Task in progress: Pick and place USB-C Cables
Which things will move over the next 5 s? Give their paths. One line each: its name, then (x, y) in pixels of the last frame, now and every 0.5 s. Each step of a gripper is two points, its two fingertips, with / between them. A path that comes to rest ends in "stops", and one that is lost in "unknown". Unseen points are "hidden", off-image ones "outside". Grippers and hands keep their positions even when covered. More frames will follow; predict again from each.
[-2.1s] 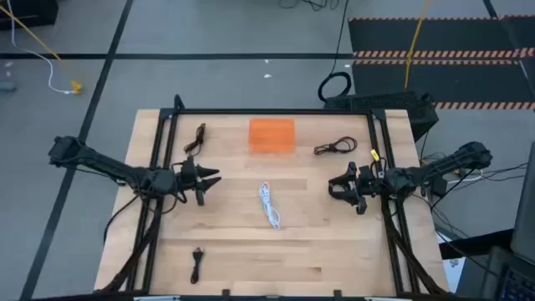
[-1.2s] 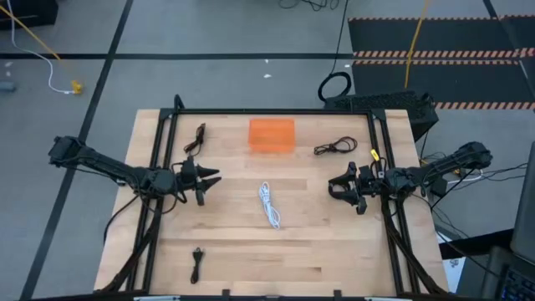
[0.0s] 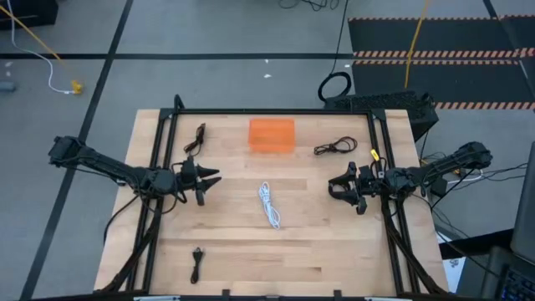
robot's left gripper: (220, 172)/(222, 178) (220, 172)/(222, 178) (220, 172)/(222, 178) (220, 171)/(222, 177) (221, 172)/(222, 178) (227, 178)/(229, 184) (225, 212)/(227, 216) (222, 225)/(225, 230) (209, 244)/(213, 248) (192, 262)/(202, 267) (192, 263)/(207, 271)

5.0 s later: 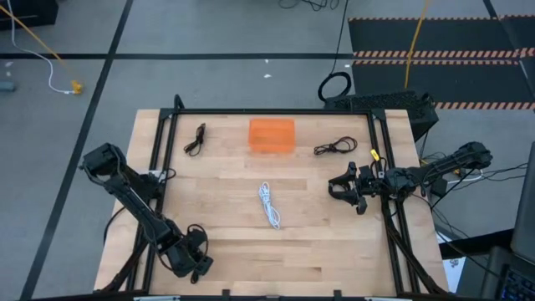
tightly bundled black cable: (196, 265) (196, 265) (196, 265) (210, 263) (232, 260) (257, 239) (272, 208) (278, 194) (285, 174) (290, 153) (292, 146)
robot's left gripper: (192, 263)/(207, 271) (194, 263)/(205, 271) (197, 263)/(200, 266) (200, 268)/(200, 268) (232, 261)/(233, 261) (258, 241)/(258, 242) (272, 210)/(272, 211) (278, 194)/(278, 195) (287, 175)/(287, 176) (291, 152)/(292, 153) (293, 146)/(293, 147)
robot's right gripper: (331, 194)/(329, 183) (331, 194)/(329, 183) (331, 194)/(329, 183) (331, 194)/(329, 183) (331, 194)/(329, 183) (331, 194)/(329, 183) (339, 185)/(335, 176) (342, 179)/(337, 172) (343, 171)/(338, 162) (331, 157)/(333, 148) (319, 155)/(320, 147)

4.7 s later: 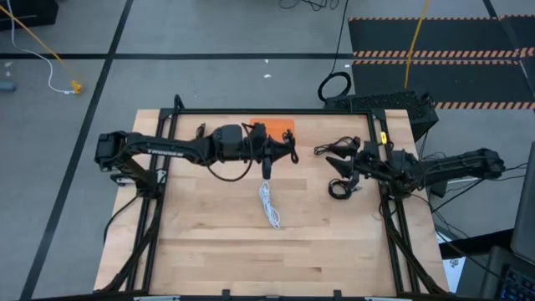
tightly bundled black cable: (291, 146) (292, 146) (293, 145) (294, 144) (294, 140) (295, 126) (289, 120) (284, 119) (276, 131) (271, 139) (271, 139)
robot's left gripper: (292, 147)/(293, 148) (295, 146)/(295, 147) (296, 147)/(296, 148) (296, 147)/(296, 148) (295, 144)/(297, 149) (287, 147)/(292, 156) (284, 161)/(288, 170) (283, 166)/(286, 176) (282, 167)/(285, 177) (270, 187)/(274, 196) (264, 210)/(263, 222)
robot's right gripper: (327, 157)/(328, 148) (309, 156)/(310, 148) (297, 160)/(298, 151) (293, 153)/(294, 151) (294, 148)/(294, 148) (299, 128)/(299, 128) (289, 126)/(289, 126) (281, 128)/(282, 128) (281, 128)/(285, 124) (283, 136)/(286, 132) (298, 162)/(298, 155)

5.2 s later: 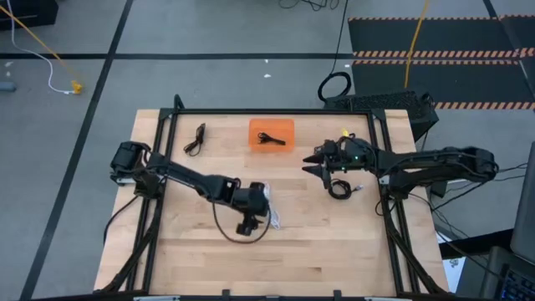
bundled white cable: (268, 205) (268, 205) (268, 205) (272, 184) (276, 163) (270, 118) (268, 124) (272, 124) (277, 131) (283, 139) (284, 140)
robot's left gripper: (266, 210)/(262, 222) (274, 206)/(269, 218) (273, 203)/(271, 213) (274, 201)/(274, 201) (280, 161)/(280, 162) (274, 115)/(274, 115) (274, 119)/(274, 119) (268, 111)/(274, 116) (268, 115)/(275, 122) (260, 120)/(267, 127) (267, 115)/(273, 124)
robot's right gripper: (302, 167)/(303, 160) (302, 169)/(303, 162) (302, 169)/(303, 162) (303, 170)/(304, 163) (302, 172)/(303, 165) (302, 174)/(303, 167) (303, 174)/(305, 168) (308, 168)/(311, 161) (320, 155)/(327, 146) (331, 153)/(336, 145) (326, 152)/(332, 144)

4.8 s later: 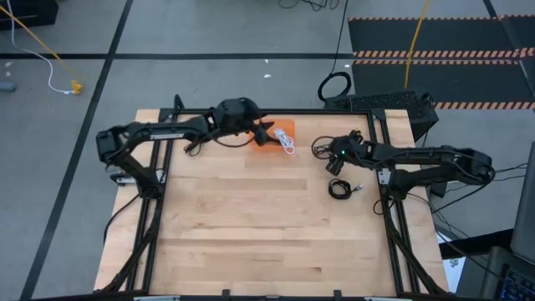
loosely looped black cable: (337, 146) (335, 146) (330, 144) (323, 144) (314, 156) (310, 168) (308, 168) (305, 167) (301, 162) (289, 135) (274, 120)
robot's left gripper: (267, 115)/(273, 123) (268, 124)/(273, 134) (271, 146)/(274, 157) (279, 164)/(282, 175) (296, 159)/(301, 171) (302, 160)/(305, 174) (303, 165)/(305, 177) (303, 167)/(303, 167) (300, 161)/(300, 161) (281, 131)/(281, 131) (265, 123)/(265, 123)
robot's right gripper: (329, 153)/(335, 145) (326, 148)/(331, 141) (330, 144)/(332, 142) (312, 139)/(313, 137) (311, 158)/(310, 155) (311, 170)/(309, 167) (302, 173)/(300, 170) (303, 176)/(298, 166) (310, 164)/(306, 152) (318, 177)/(318, 168) (330, 179)/(337, 172)

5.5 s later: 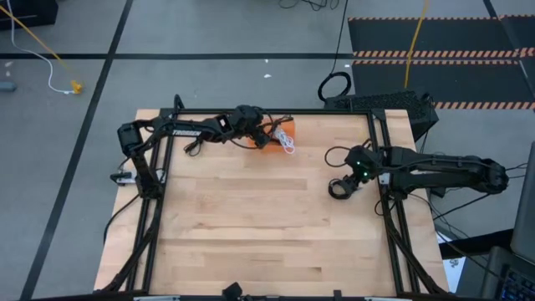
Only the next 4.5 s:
round coiled black cable: (340, 189) (340, 189) (338, 187) (334, 184) (316, 176) (318, 177) (319, 177) (317, 178) (310, 179) (301, 182)
robot's left gripper: (261, 123)/(264, 126) (268, 127)/(273, 132) (280, 141)/(283, 148) (284, 161)/(285, 169) (291, 170)/(293, 178) (299, 169)/(302, 178) (302, 166)/(304, 175) (303, 161)/(306, 177) stops
robot's right gripper: (341, 185)/(349, 179) (342, 189)/(349, 184) (343, 185)/(345, 183) (333, 180)/(334, 179) (315, 171)/(315, 170) (316, 168)/(316, 166) (317, 169)/(316, 168) (315, 168)/(315, 166) (309, 170)/(308, 168) (296, 175)/(295, 174)

